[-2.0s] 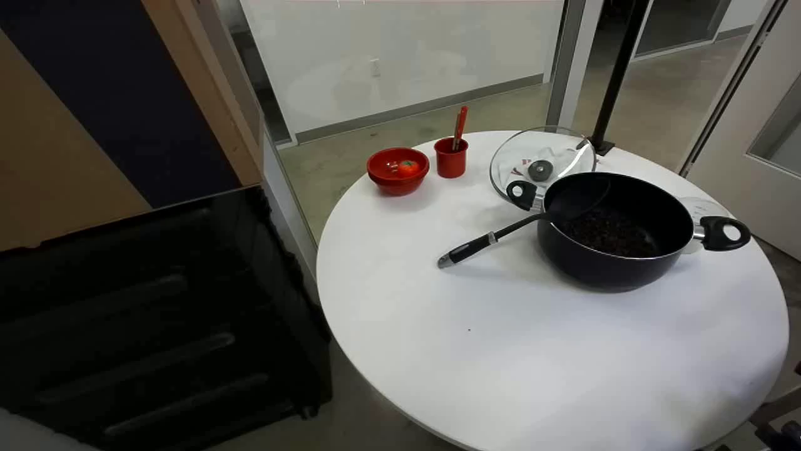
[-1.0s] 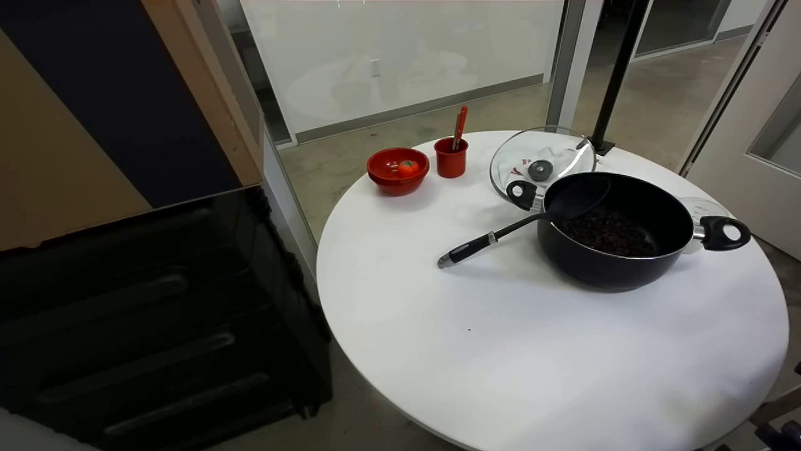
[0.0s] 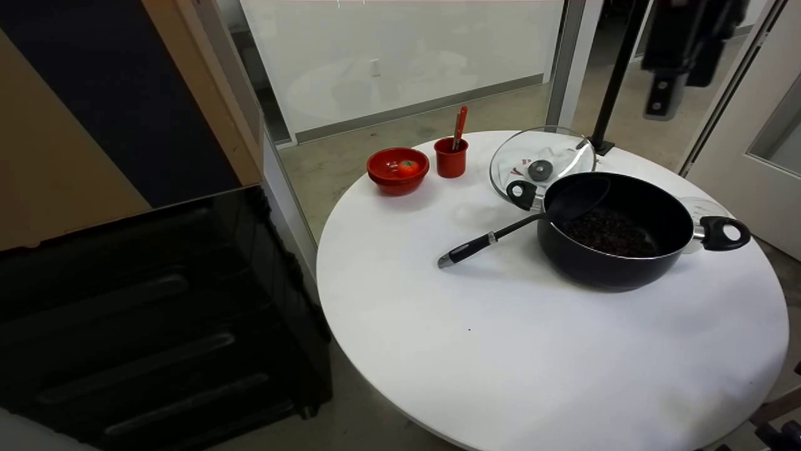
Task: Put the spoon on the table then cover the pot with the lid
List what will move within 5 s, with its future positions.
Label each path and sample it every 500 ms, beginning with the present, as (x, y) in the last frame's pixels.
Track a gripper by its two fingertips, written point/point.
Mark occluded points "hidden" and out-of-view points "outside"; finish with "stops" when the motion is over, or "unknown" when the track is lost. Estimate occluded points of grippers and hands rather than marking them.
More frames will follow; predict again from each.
gripper: (688, 82)/(652, 115) (595, 86)/(561, 115) (580, 90)/(546, 118) (600, 112)/(589, 136) (542, 134)/(543, 158) (469, 194)/(481, 224) (472, 186)/(488, 215) (469, 189)/(481, 219) (474, 196)/(486, 226) (483, 204)/(496, 234) (493, 216)/(506, 245)

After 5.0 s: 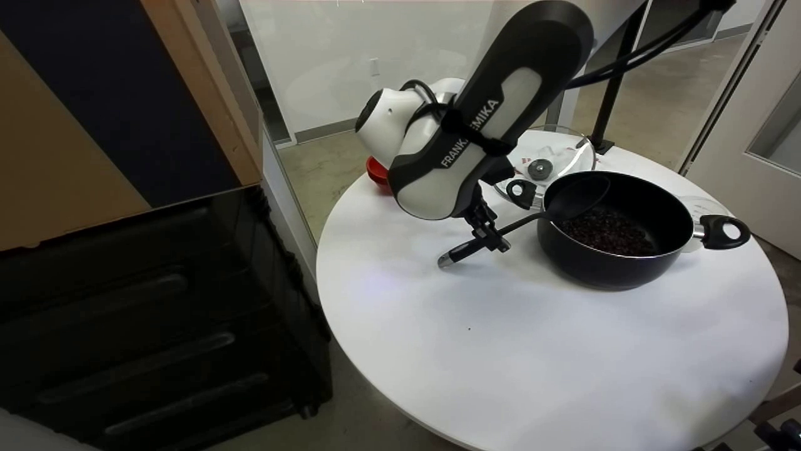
black serving spoon: (524, 222) (524, 221) (518, 214) (477, 168) (435, 172) (417, 201) (431, 231) (446, 249) stops
gripper: (493, 216)/(506, 245) (498, 226)/(503, 238) (493, 224)/(497, 233) (450, 177)/(453, 186) (408, 165)/(407, 175) (392, 190)/(387, 200) (412, 226)/(409, 235) (424, 241)/(421, 251) (424, 229)/(416, 258) (414, 189)/(402, 222) (438, 125)/(422, 155)

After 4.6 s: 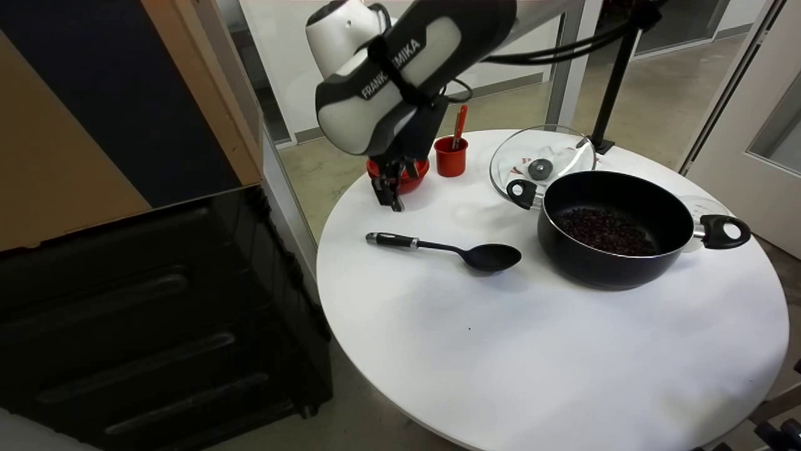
gripper: (414, 175)/(401, 207) (448, 117)/(432, 146) (508, 80)/(487, 106) (573, 56)/(545, 79) (606, 78)/(574, 95) (629, 103)/(594, 114) (632, 126)/(598, 133) (623, 150)/(593, 156) (629, 159)/(599, 165) (615, 143)/(584, 150) (595, 142)/(565, 139)

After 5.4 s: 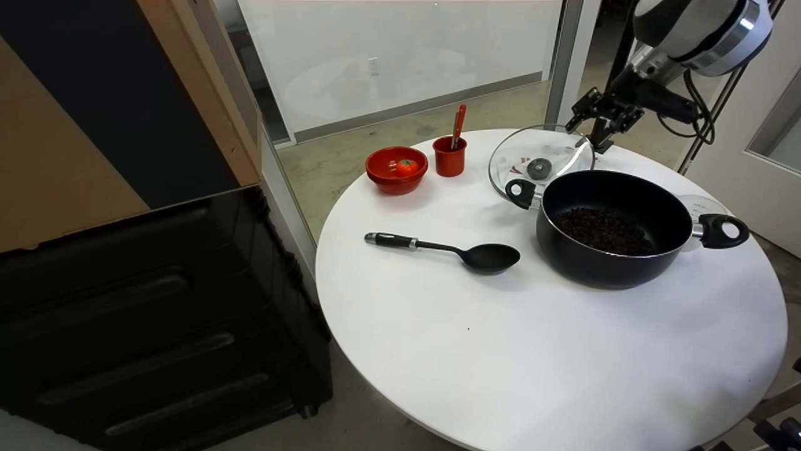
glass pot lid: (542, 165) (542, 165) (542, 165) (542, 165) (542, 165) (539, 164) (535, 162) (531, 160) (521, 157) (513, 156) (507, 159)
gripper: (598, 142)/(569, 133) (612, 150)/(583, 139) (611, 146)/(582, 141) (601, 141)/(570, 139) (596, 149)/(566, 148) (587, 161)/(559, 160) (571, 159)/(559, 159) (562, 149)/(556, 148) (549, 140)/(544, 140) (539, 138)/(534, 138) (537, 139)/(532, 139)

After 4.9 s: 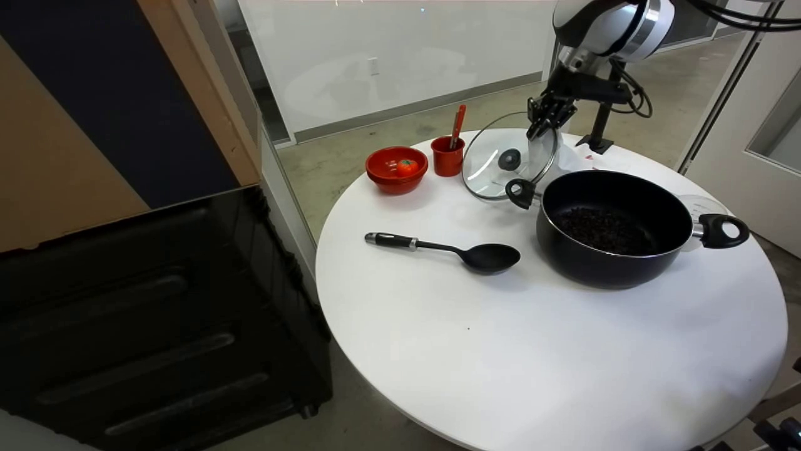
glass pot lid: (509, 157) (494, 171) stops
gripper: (536, 139)/(532, 139) (537, 140)/(532, 140) (536, 140)/(532, 140) (554, 152)/(536, 151) (579, 160)/(553, 157) (570, 155)/(543, 152) (552, 159)/(526, 155) (546, 157)/(519, 151) (546, 159)/(520, 151) (557, 168)/(531, 161) (554, 168)/(527, 162)

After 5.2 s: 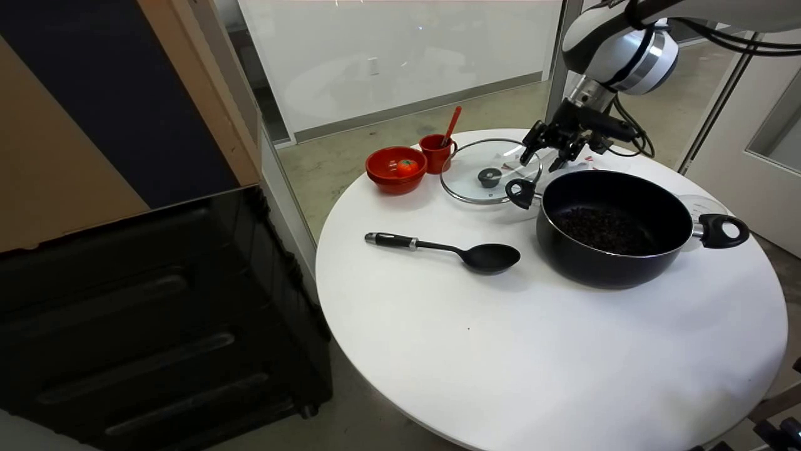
glass pot lid: (491, 173) (488, 173) (484, 170) (475, 161) (464, 156) (460, 153) (462, 147) (473, 138) (475, 120) (469, 98) (447, 72)
red mug: (437, 154) (437, 154) (434, 153) (427, 149) (420, 148) stops
red-handled utensil: (449, 132) (449, 132) (447, 132) (441, 130) (433, 130) stops
gripper: (552, 173)/(525, 166) (536, 179)/(519, 175) (521, 170)/(517, 169) (509, 154)/(506, 153) (498, 147)/(494, 146) (491, 138)/(488, 138) (493, 132)/(490, 133) (504, 123)/(501, 123) (507, 101)/(504, 102) (499, 80)/(496, 81) (476, 50)/(472, 52)

